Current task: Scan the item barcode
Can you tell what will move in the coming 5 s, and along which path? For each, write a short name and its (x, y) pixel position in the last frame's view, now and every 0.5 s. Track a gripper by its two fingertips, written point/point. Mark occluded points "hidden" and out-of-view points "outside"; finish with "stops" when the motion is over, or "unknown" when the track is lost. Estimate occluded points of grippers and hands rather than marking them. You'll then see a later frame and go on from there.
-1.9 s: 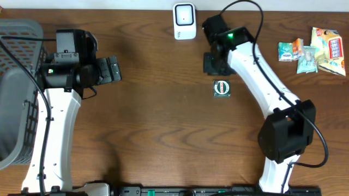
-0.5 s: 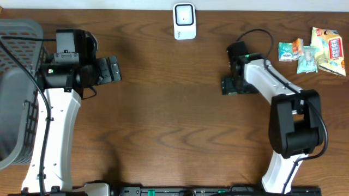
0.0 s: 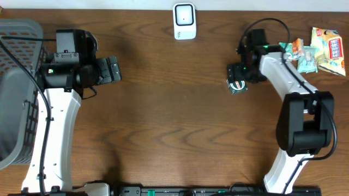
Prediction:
small dark green box with round white label: (237, 85) (237, 85) (227, 89) (218, 94) (208, 99) stops
right gripper: (230, 76)/(260, 74) (230, 84)/(243, 87) (219, 88)/(233, 92) (208, 92)/(222, 97) (196, 96)/(212, 101) (202, 84)/(234, 86) (200, 83)/(231, 94) (194, 85)/(227, 96) (185, 89)/(219, 99) (187, 89)/(221, 99) (188, 89)/(222, 100)

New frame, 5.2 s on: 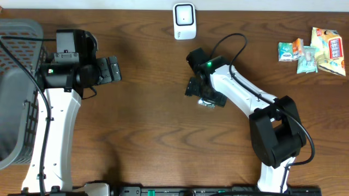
right gripper: (189, 89)/(222, 100) (195, 88)/(229, 100) (202, 88)/(236, 100) (202, 88)/(236, 100) (202, 88)/(236, 100) (202, 88)/(236, 100) (202, 88)/(236, 100) (202, 88)/(235, 100) (201, 88)/(234, 100) (198, 88)/(232, 99) (196, 88)/(229, 99)

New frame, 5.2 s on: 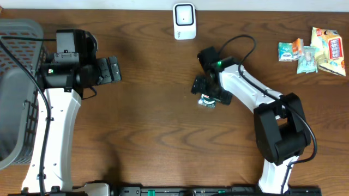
small dark green box with round white label: (208, 99) (208, 99) (208, 100) (197, 85) (189, 72) stops
right gripper: (195, 88)/(227, 99) (198, 92)/(222, 101) (200, 95)/(218, 101) (191, 77)/(207, 81) (185, 60)/(198, 62) (186, 53)/(205, 56) (185, 52)/(210, 55) (177, 61)/(204, 63) (170, 69)/(198, 70) stops

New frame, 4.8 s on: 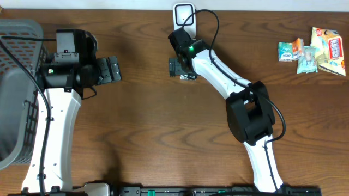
small dark green box with round white label: (189, 71) (189, 71) (189, 71) (189, 71) (189, 71) (189, 71) (191, 71) (197, 71) (200, 70) stops
right gripper: (171, 69)/(198, 70) (171, 70)/(198, 71) (173, 70)/(198, 71) (174, 69)/(197, 71) (173, 70)/(197, 71) (173, 70)/(197, 71) (175, 69)/(200, 71) (184, 65)/(210, 67) (188, 64)/(215, 67) (191, 65)/(210, 68) (190, 52)/(207, 54)

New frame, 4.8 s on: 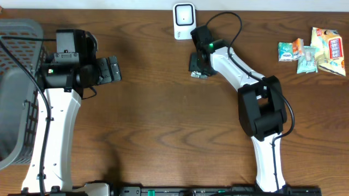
small dark green box with round white label: (200, 70) hidden hidden hidden (280, 39) (272, 37) (267, 36) stops
right gripper: (191, 65)/(209, 68) (189, 32)/(204, 34) (190, 22)/(204, 24) (192, 18)/(206, 20) (257, 27)/(271, 29) (297, 38)/(310, 43) (316, 49)/(324, 55) (295, 86)/(299, 93) (278, 111)/(280, 121) (274, 108)/(276, 126) (268, 105)/(269, 134)

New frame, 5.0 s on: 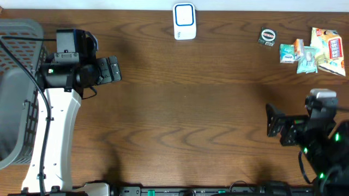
left gripper: (118, 66)/(119, 71) (118, 66)/(119, 71) (118, 66)/(119, 71) (118, 66)/(119, 71) (118, 66)/(119, 71) (118, 66)/(119, 71) (118, 66)/(119, 71) (118, 66)/(119, 71) (118, 66)/(119, 71) (118, 66)/(119, 71) (117, 87)/(118, 92)
right gripper: (268, 105)/(269, 134) (259, 108)/(278, 119) (250, 112)/(287, 103) (248, 110)/(284, 102) (245, 112)/(279, 105) (244, 113)/(277, 107) (247, 113)/(280, 108) stops

